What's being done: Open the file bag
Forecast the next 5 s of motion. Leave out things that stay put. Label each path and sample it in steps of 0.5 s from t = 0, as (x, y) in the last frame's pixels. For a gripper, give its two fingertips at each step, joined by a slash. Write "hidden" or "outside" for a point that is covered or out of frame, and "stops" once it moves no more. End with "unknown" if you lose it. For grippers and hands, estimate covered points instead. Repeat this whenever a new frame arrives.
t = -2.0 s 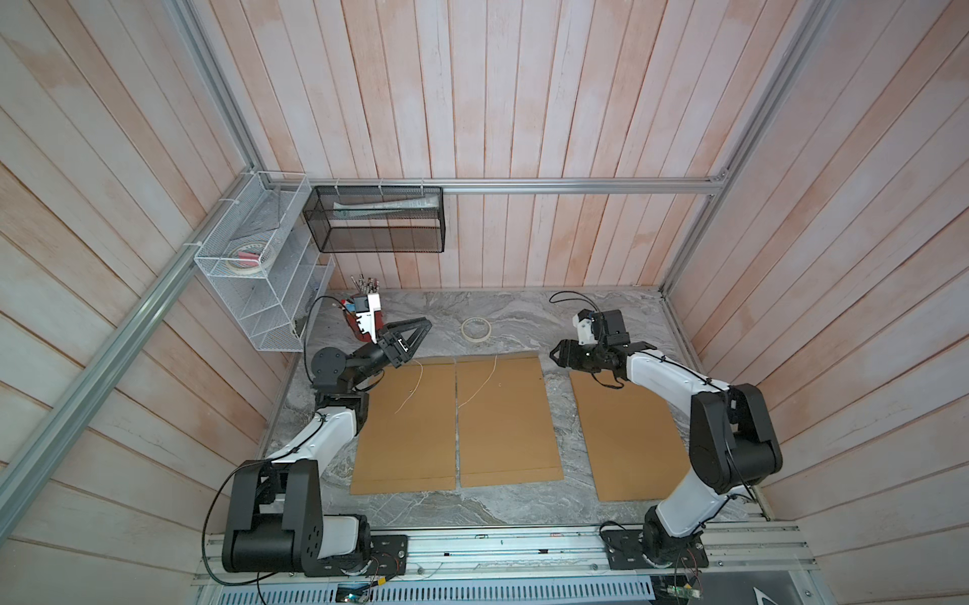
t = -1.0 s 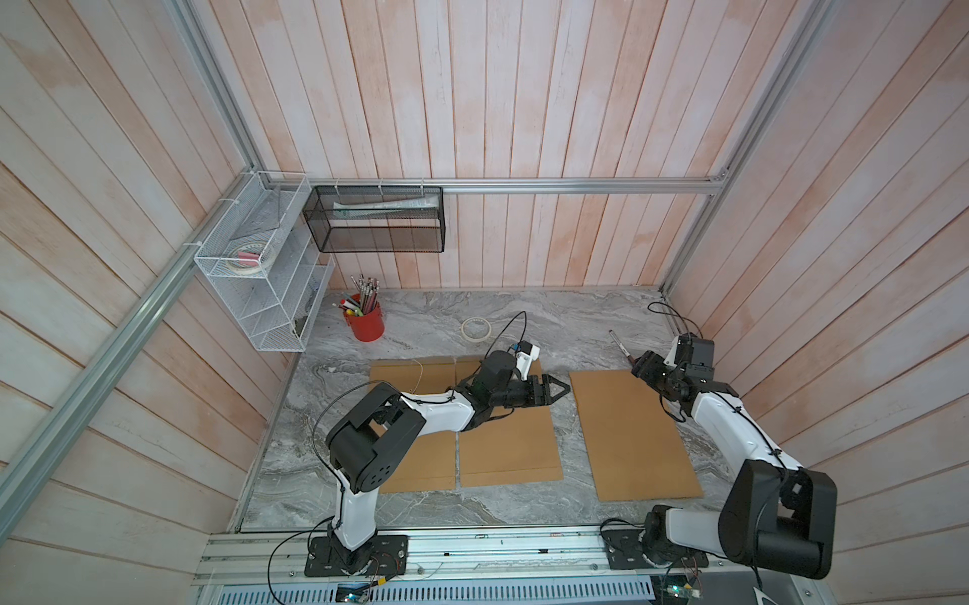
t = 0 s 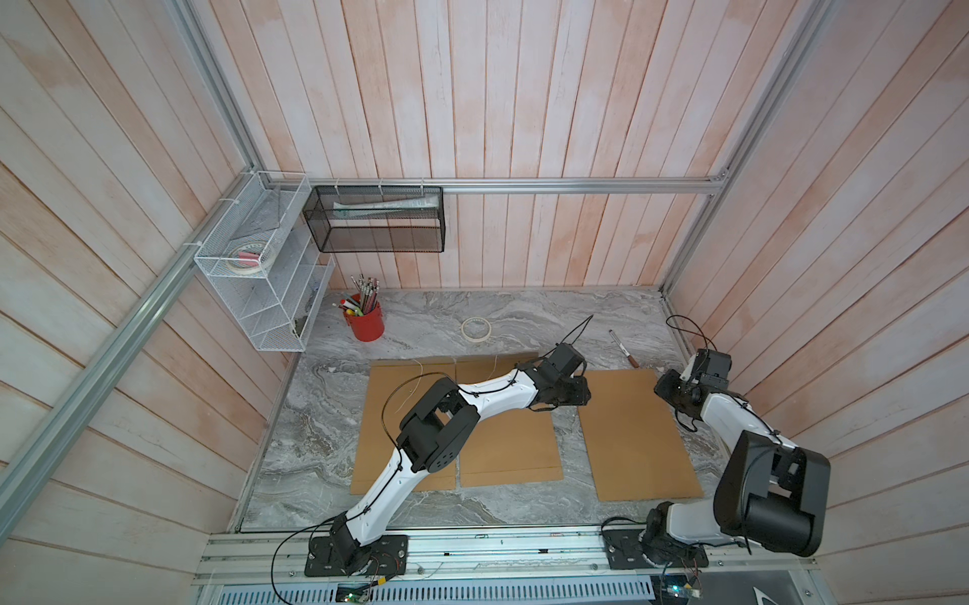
robot's right gripper: (659, 385)/(669, 393) (660, 387)/(670, 395) (661, 388)/(670, 395) (662, 389)/(672, 396) (662, 389)/(671, 396) (674, 403)/(681, 408) stops

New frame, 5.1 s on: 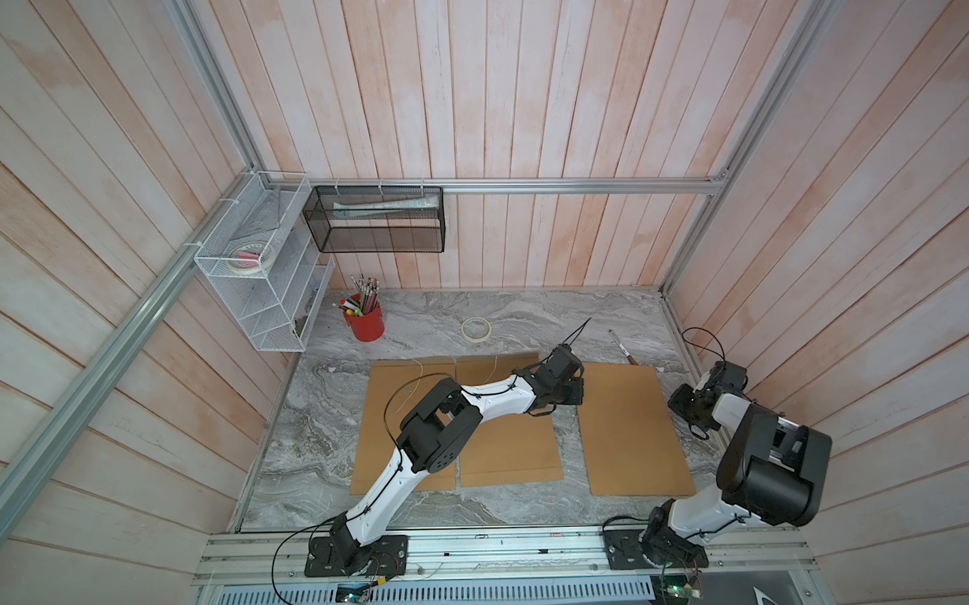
brown paper file bag: (627, 427) (622, 400) (617, 374) (612, 348) (598, 333) (578, 343) (555, 348) (547, 335) (543, 334) (534, 328) (534, 328)
robot's left gripper: (578, 392)/(579, 392) (580, 357)/(581, 357) (574, 345)/(575, 345) (575, 326)/(575, 326) (562, 313)/(563, 314) (527, 309)/(527, 309) (510, 306)/(511, 306) (499, 298)/(500, 298) (495, 296)/(495, 297) (485, 290)/(485, 290) (484, 289)/(484, 290)
robot's right gripper: (675, 405)/(679, 409) (674, 379)/(687, 389) (674, 358)/(693, 370) (681, 349)/(703, 360) (668, 340)/(688, 345) (643, 332)/(662, 328) (621, 340)/(640, 331) (609, 347)/(628, 335) (587, 360)/(604, 342) (585, 363)/(604, 346) (578, 365)/(594, 345)

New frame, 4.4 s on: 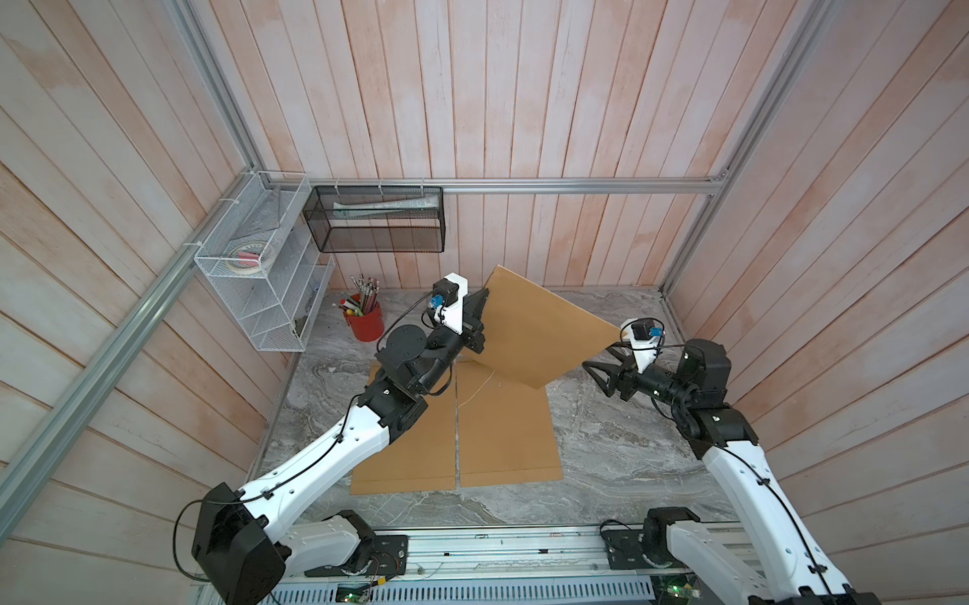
brown paper file bag: (535, 328) (534, 328) (533, 328) (531, 325) (522, 309) (520, 309) (512, 309) (500, 302) (496, 288) (499, 291) (505, 300)
robot's left gripper: (486, 291)/(487, 291) (484, 289)/(484, 290) (483, 289)/(484, 289) (469, 295)/(485, 300) (462, 297)/(496, 298) (475, 289)/(498, 278) (491, 277)/(507, 256) (497, 289)/(515, 271) (502, 287)/(507, 283) (500, 280)/(500, 280) (495, 272)/(495, 273)
robot's right gripper: (585, 362)/(604, 346) (579, 367)/(596, 347) (568, 360)/(579, 341) (573, 342)/(573, 342) (558, 331)/(558, 331) (554, 331)/(554, 330) (546, 334)/(546, 333) (534, 330)/(535, 329) (538, 327)/(538, 327) (533, 329)/(543, 321) (545, 334)/(568, 317)

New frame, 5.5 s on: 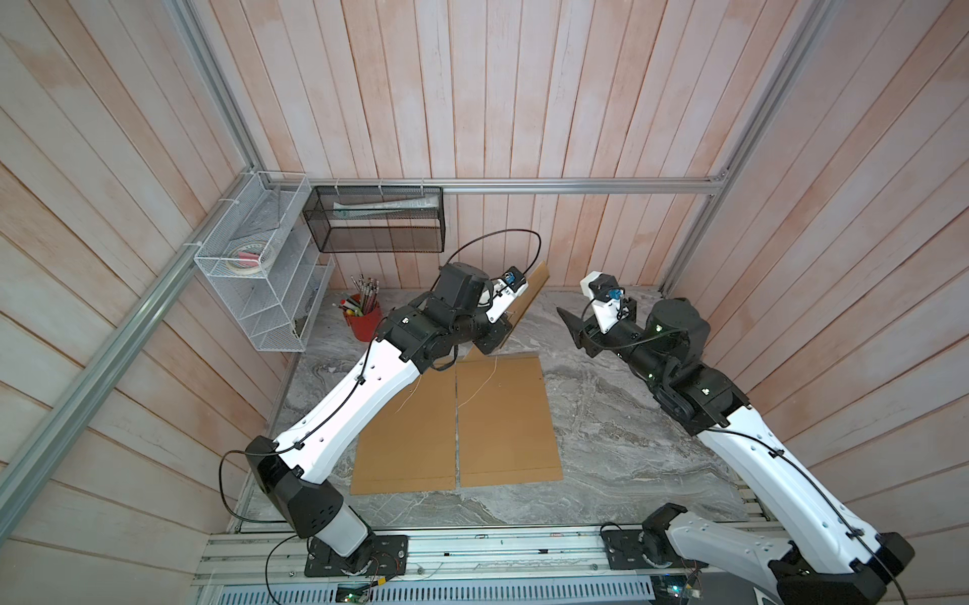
brown paper file bag: (510, 310) (514, 313) (518, 316) (522, 319) (526, 309) (534, 301) (531, 301) (526, 304) (523, 305) (532, 315) (521, 302)
robot's left gripper: (504, 317)/(504, 318) (497, 318)/(497, 318) (503, 325)/(503, 325) (503, 327)/(504, 327) (485, 298)/(501, 323) (446, 293)/(475, 325) (460, 295)/(477, 323) (469, 292)/(480, 323) (479, 297)/(484, 312) (482, 302)/(482, 303) (466, 300)/(466, 300)
robot's right gripper: (559, 309)/(584, 289) (570, 306)/(595, 278) (560, 299)/(580, 266) (546, 308)/(552, 292) (553, 310)/(553, 310) (571, 299)/(571, 299) (574, 302)/(574, 302) (571, 302)/(571, 302) (569, 303)/(569, 303) (568, 311)/(572, 292) (585, 307)/(602, 289)

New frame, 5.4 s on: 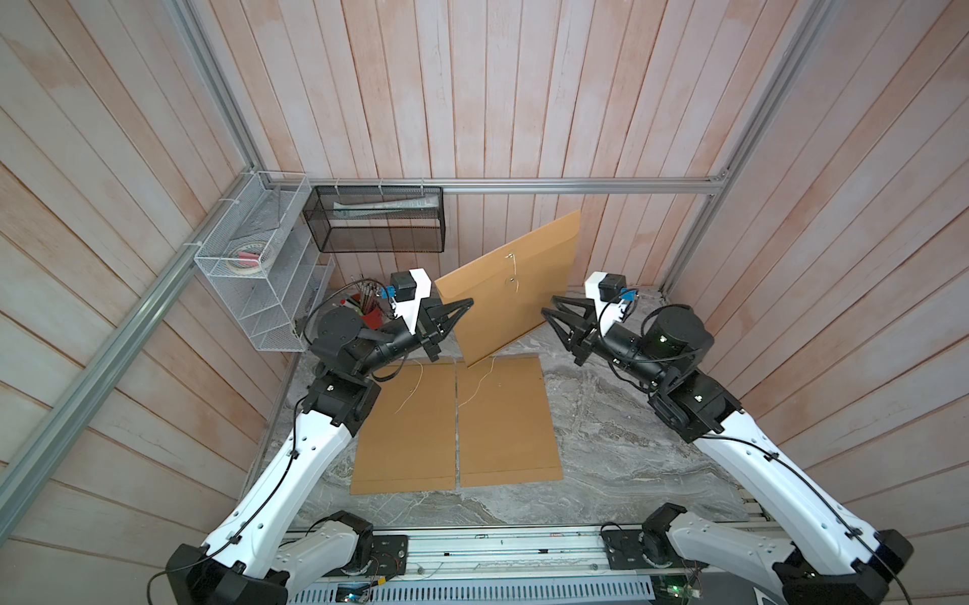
robot's left gripper: (471, 301)/(472, 301) (483, 309)/(483, 309) stops
robot's right gripper: (544, 308)/(553, 299) (530, 295)/(539, 286) (525, 297)/(533, 288) (517, 297)/(522, 292) (514, 295)/(519, 290) (514, 293)/(518, 288) (516, 290)/(516, 290) (522, 283)/(523, 283) (528, 279)/(528, 278) (520, 287)/(520, 287) (512, 291)/(512, 290)

